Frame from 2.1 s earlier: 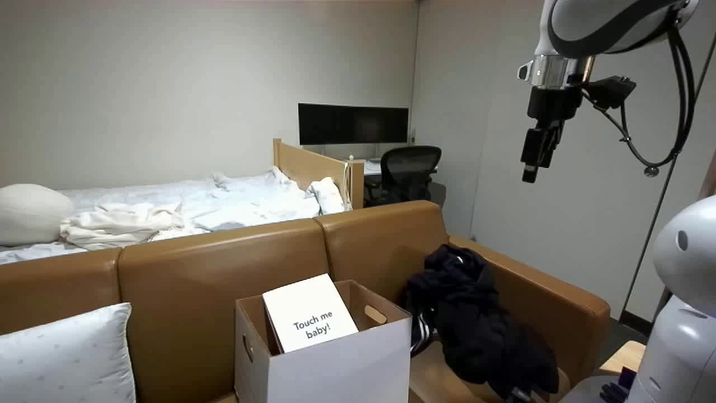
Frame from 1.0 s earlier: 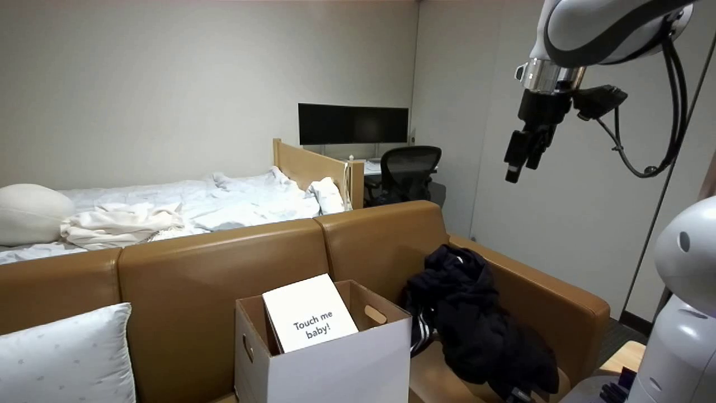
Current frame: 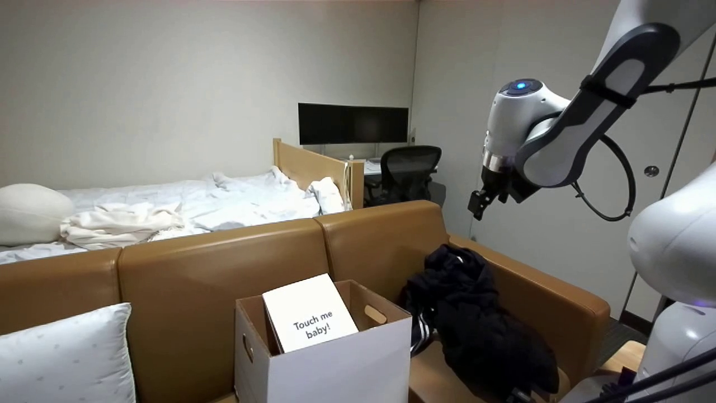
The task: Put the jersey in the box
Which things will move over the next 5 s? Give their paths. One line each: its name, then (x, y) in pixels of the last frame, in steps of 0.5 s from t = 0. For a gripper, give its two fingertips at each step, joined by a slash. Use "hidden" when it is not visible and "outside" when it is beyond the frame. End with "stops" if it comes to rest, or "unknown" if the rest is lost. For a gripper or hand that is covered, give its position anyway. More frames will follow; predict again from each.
dark navy jersey with white stripes: (450, 287) (450, 287) (450, 287) (450, 287) (450, 287) (450, 287) (449, 288) (449, 289) (449, 288) (446, 282) (438, 264)
gripper: (501, 202)/(478, 217) (493, 198)/(471, 213) (465, 209)/(450, 226) (459, 209)/(447, 225) (461, 207)/(447, 224) (485, 241)/(470, 259) (505, 272)/(486, 288) (498, 281)/(482, 291) (490, 280)/(486, 282) (477, 261)/(477, 262) (446, 208)/(446, 208)

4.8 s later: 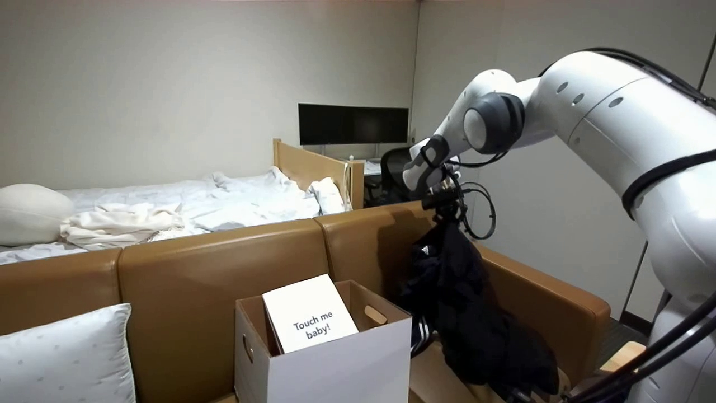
dark navy jersey with white stripes: (443, 275) (430, 246) (414, 207) (414, 194) (400, 170) (401, 159) (393, 156) (392, 140) (406, 134) (432, 139) (454, 132)
gripper: (459, 232)/(459, 232) (430, 170)/(430, 171) (426, 106)/(426, 106) (422, 103)/(421, 103) (408, 63)/(408, 63) (410, 41)/(410, 41) (404, 43)/(403, 42) (402, 19)/(402, 19) (429, 7)/(429, 7) (446, 16)/(446, 15) (409, 3)/(410, 3)

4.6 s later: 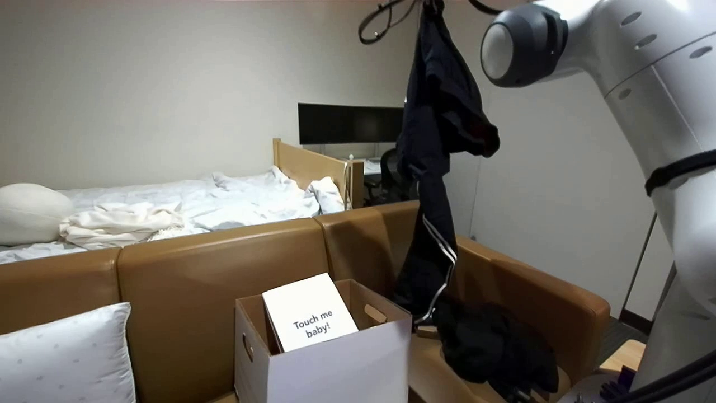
dark navy jersey with white stripes: (437, 140) (458, 130) (479, 121) (501, 111) (497, 106) (476, 105) (449, 135) (446, 169) (468, 195) (456, 202) (448, 211)
gripper: (437, 18)/(437, 18) outside outside outside outside outside outside outside (510, 3)/(511, 4) outside (499, 30)/(500, 30)

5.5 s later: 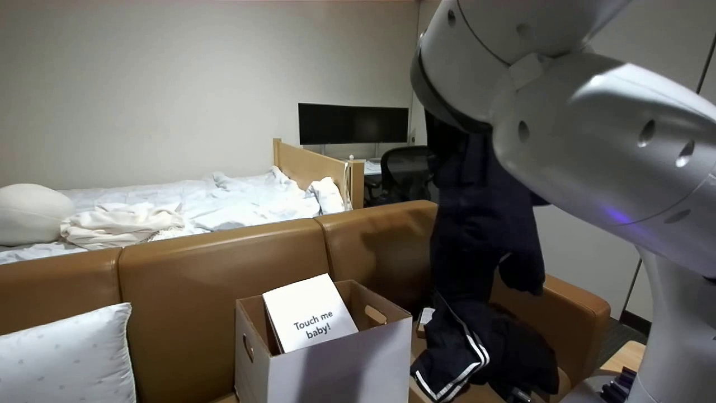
dark navy jersey with white stripes: (479, 237) (449, 244) (421, 237) (437, 240) (434, 233) (391, 195) (384, 154) (382, 125) (360, 104) (341, 89) (328, 86)
gripper: (489, 53)/(490, 54) (459, 77)/(459, 78) (446, 78)/(446, 78) (446, 77)/(446, 78) (442, 77)/(442, 78) (386, 21)/(387, 21) outside outside outside outside outside

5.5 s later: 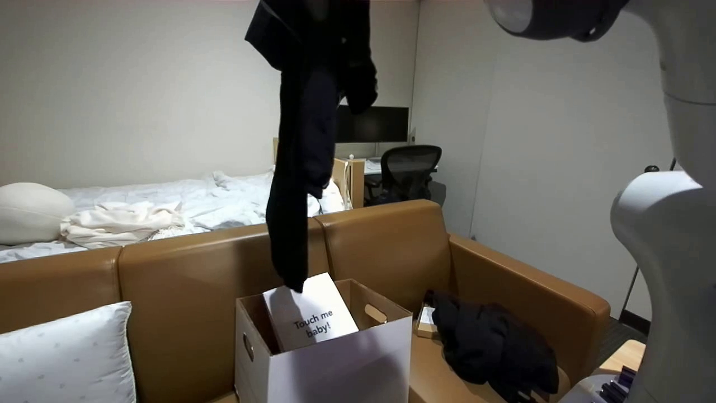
dark navy jersey with white stripes: (313, 84) (386, 120) (284, 149) (291, 172) (407, 170) (368, 188) (329, 206) (311, 223) (319, 238) (302, 249) (314, 266)
gripper: outside outside outside (341, 10)/(342, 11) (381, 40)/(382, 41) (281, 58)/(282, 59) (256, 62)/(257, 63) (314, 82)/(314, 82) (296, 109)/(297, 110) (293, 122)/(293, 122) (310, 157)/(311, 158)

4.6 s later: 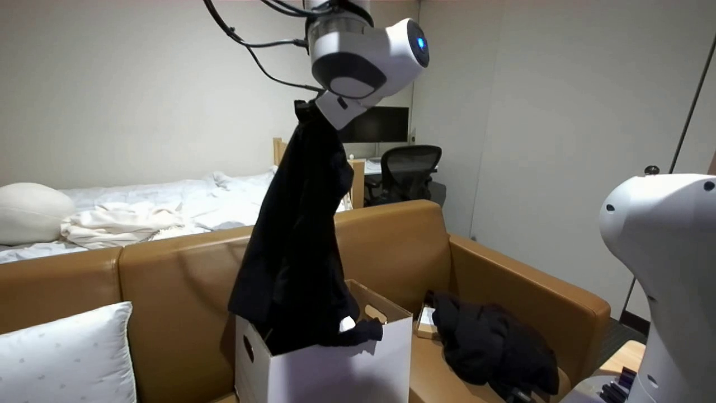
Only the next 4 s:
dark navy jersey with white stripes: (299, 252) (317, 270) (315, 289) (315, 307) (328, 318) (333, 320) stops
gripper: (301, 126)/(302, 126) (301, 173)/(301, 174) (306, 218)/(306, 218) (293, 251)/(293, 252) (329, 282)/(330, 283) (362, 316)/(363, 316) (319, 285)/(329, 282) (332, 232)/(355, 230) (378, 168)/(407, 167)

